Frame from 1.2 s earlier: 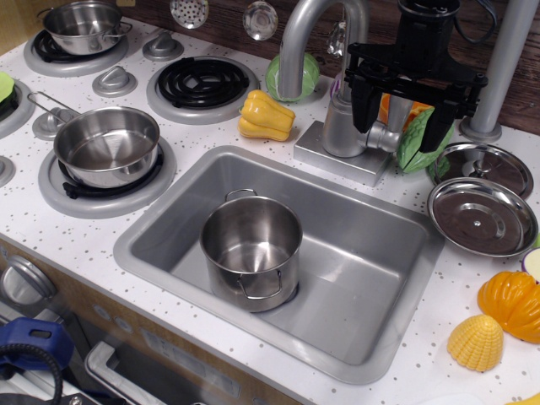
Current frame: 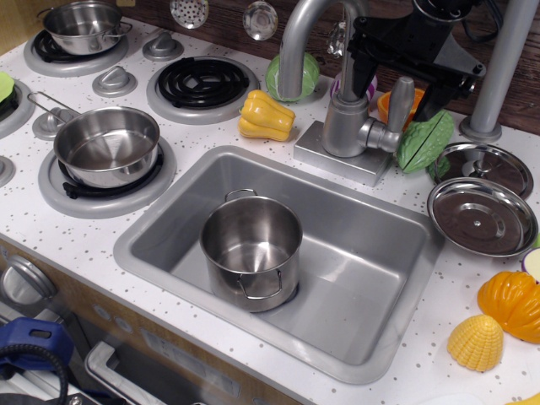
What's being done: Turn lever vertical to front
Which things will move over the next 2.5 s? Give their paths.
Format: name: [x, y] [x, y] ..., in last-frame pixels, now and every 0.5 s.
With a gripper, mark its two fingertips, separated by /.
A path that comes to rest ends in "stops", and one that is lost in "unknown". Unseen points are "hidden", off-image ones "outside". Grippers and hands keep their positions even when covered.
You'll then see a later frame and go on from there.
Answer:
gray faucet lever: [396, 116] [396, 116] [396, 116] [394, 118] [391, 123] [389, 128]
black robot gripper: [359, 95]/[418, 121] [363, 102]/[415, 123] [372, 107]/[413, 121] [376, 115]/[410, 126] [374, 125]/[408, 133] [372, 132]/[407, 138]

